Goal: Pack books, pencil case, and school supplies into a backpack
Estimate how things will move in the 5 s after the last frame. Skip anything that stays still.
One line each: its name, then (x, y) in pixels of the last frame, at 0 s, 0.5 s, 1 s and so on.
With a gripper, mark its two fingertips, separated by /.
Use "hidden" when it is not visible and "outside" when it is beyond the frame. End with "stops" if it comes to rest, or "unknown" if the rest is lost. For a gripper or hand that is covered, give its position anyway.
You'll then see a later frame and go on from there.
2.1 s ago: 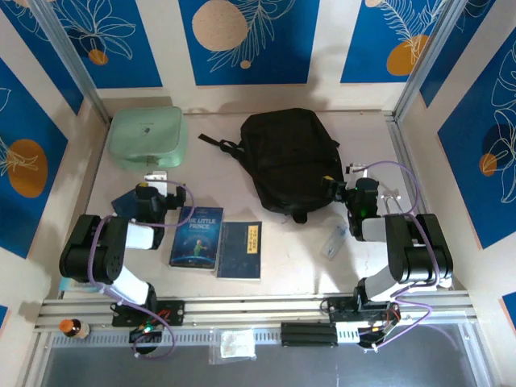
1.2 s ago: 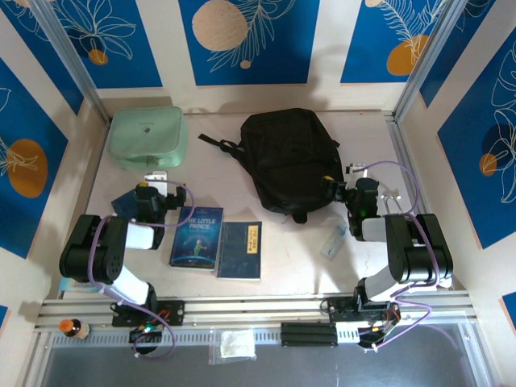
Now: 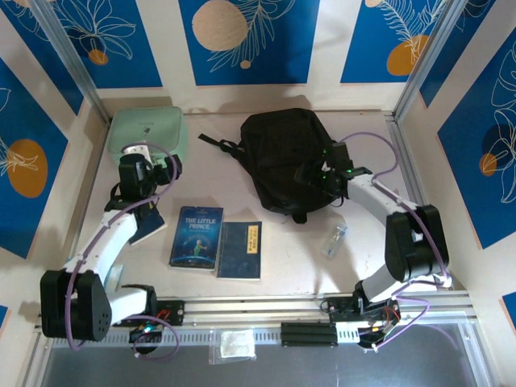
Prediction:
black backpack: (290, 161) (274, 161) (263, 157) (262, 157) (263, 161) stops
left gripper: (178, 158)/(181, 165) (200, 159)/(201, 166) (248, 166)/(246, 172) (259, 179)/(256, 184) (256, 182)/(253, 187) (262, 182)/(259, 188) (273, 185)/(270, 191) (278, 188)/(275, 192) (283, 190)/(281, 194) (286, 185)/(283, 189) (291, 188)/(288, 193)
right gripper: (296, 174)/(297, 180) (262, 180)/(264, 185) (274, 155)/(277, 160) (294, 158)/(297, 163) (299, 170)/(307, 180) (291, 182)/(303, 196) (288, 188)/(300, 201) (289, 194)/(299, 205) (289, 200)/(299, 209) stops

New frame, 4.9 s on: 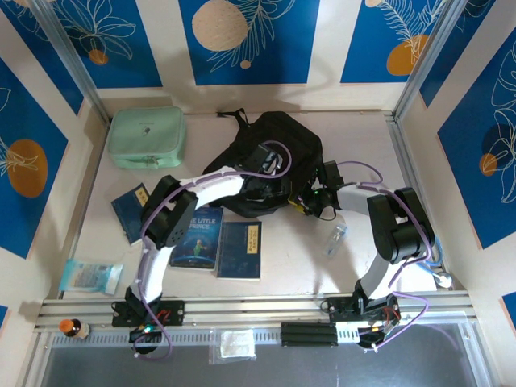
black backpack: (264, 164) (264, 164) (264, 164) (264, 164) (263, 163) (263, 161) (262, 156) (265, 154) (271, 154) (275, 154) (278, 155)
left gripper: (291, 188)/(288, 193) (290, 189)/(288, 193) (287, 187)/(286, 190) (286, 186)/(285, 189) (278, 192)/(276, 194) (262, 199)/(261, 202) (248, 197)/(247, 199) (246, 196)/(244, 198) (272, 195)/(270, 197) stops
right gripper: (289, 200)/(299, 209) (289, 200)/(299, 209) (291, 194)/(302, 205) (294, 183)/(304, 196) (293, 182)/(299, 191) (294, 180)/(298, 185) (295, 172)/(300, 178) (299, 166)/(306, 174) (307, 162)/(318, 178) (304, 173)/(313, 187) (302, 185)/(309, 196)

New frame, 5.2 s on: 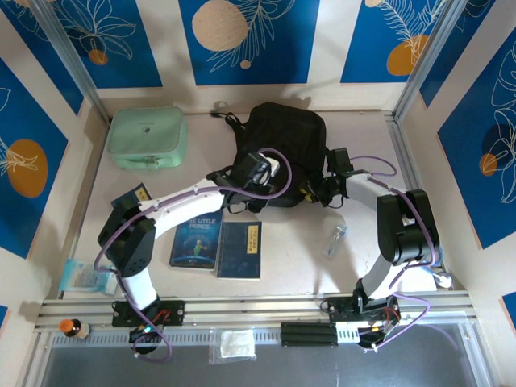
black backpack: (280, 155) (278, 154) (276, 154) (275, 154) (274, 154) (273, 154) stops
left gripper: (269, 198)/(268, 201) (267, 199)/(265, 201) (264, 199)/(262, 201) (260, 199)/(259, 202) (256, 200)/(255, 202) (252, 199)/(250, 202) (252, 196)/(250, 199) (252, 198)/(250, 200) (255, 200)/(254, 204) (261, 202)/(259, 207) (258, 204)/(257, 211)
right gripper: (301, 189)/(307, 199) (304, 182)/(310, 190) (307, 175)/(312, 180) (303, 177)/(308, 183) (295, 185)/(300, 195) (289, 191)/(295, 201) stops

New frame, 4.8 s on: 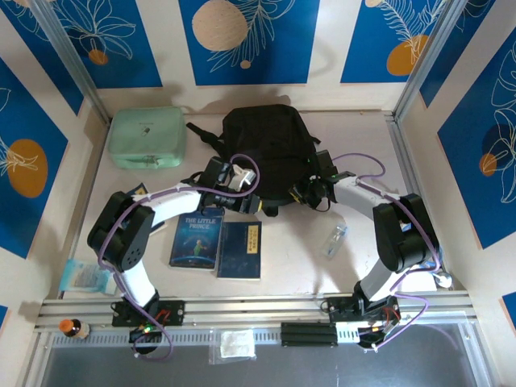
left gripper: (261, 204)/(258, 210) (254, 205)/(255, 212) (240, 204)/(239, 207) (256, 203)/(254, 209) (259, 202)/(257, 209) (259, 201)/(258, 208) (258, 199)/(258, 208) (252, 197)/(249, 205) (255, 193)/(251, 201) (271, 202)/(268, 210) (257, 202)/(255, 204)
right gripper: (290, 191)/(294, 198) (290, 191)/(294, 198) (293, 189)/(297, 195) (293, 189)/(297, 195) (293, 189)/(297, 195) (294, 189)/(298, 195) (295, 189)/(299, 194) (295, 189)/(299, 194) (298, 179)/(310, 196) (289, 185)/(298, 210) (292, 192)/(297, 202)

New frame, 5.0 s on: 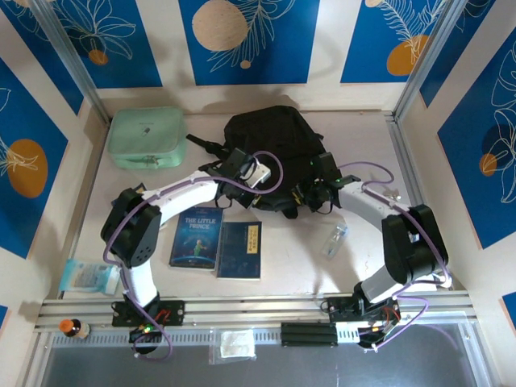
black backpack: (275, 157) (275, 155) (276, 152) (269, 149) stops
dark blue book with yellow label: (239, 250) (239, 250) (239, 250) (239, 250) (239, 250) (249, 245) (266, 238) (269, 236) (269, 236) (269, 233) (269, 226)
left gripper: (257, 202)/(255, 204) (245, 186)/(243, 189) (234, 171)/(231, 174) (224, 166)/(223, 170) (219, 166)/(218, 171) (225, 175)/(224, 181) (236, 190)/(235, 196) (245, 205)/(240, 212) (252, 219)/(244, 228) (257, 226)/(247, 235) (258, 221)/(250, 229)
right gripper: (292, 192)/(297, 202) (289, 188)/(294, 198) (287, 184)/(292, 194) (260, 180)/(274, 192) (243, 211)/(252, 219) (252, 232)/(255, 237) (272, 229)/(275, 235) (278, 229)/(281, 234) (281, 229)/(284, 234) (283, 226)/(287, 231) (284, 219)/(288, 224)

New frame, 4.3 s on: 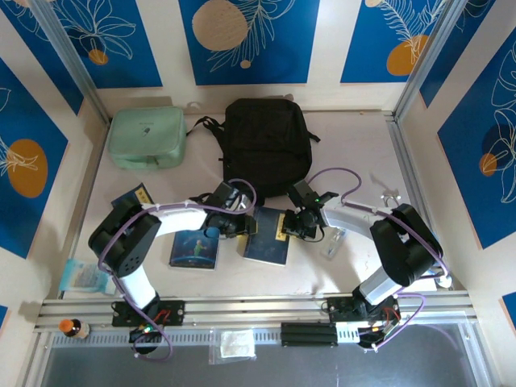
black backpack: (266, 148) (266, 148) (266, 148) (266, 148) (266, 148) (266, 148) (266, 148) (266, 148) (267, 150) (271, 161) (273, 168)
dark blue book with yellow label: (268, 236) (269, 229) (269, 222) (269, 214) (261, 166) (258, 141) (259, 135) (284, 144) (318, 150) (333, 153) (348, 155)
left gripper: (256, 227)/(246, 237) (257, 223)/(249, 231) (258, 219)/(251, 226) (259, 214)/(254, 220) (253, 169)/(249, 175) (250, 146)/(246, 153) (250, 140)/(246, 152) (255, 148)/(251, 160) (268, 169)/(265, 176) (287, 195)/(283, 202) (303, 201)/(298, 208)
right gripper: (282, 229)/(286, 234) (284, 222)/(288, 227) (285, 214)/(289, 220) (287, 207)/(291, 214) (278, 177)/(286, 192) (270, 158)/(277, 174) (264, 149)/(268, 160) (287, 155)/(290, 161) (317, 161)/(320, 167) (332, 163)/(334, 168) (346, 165)/(348, 170)

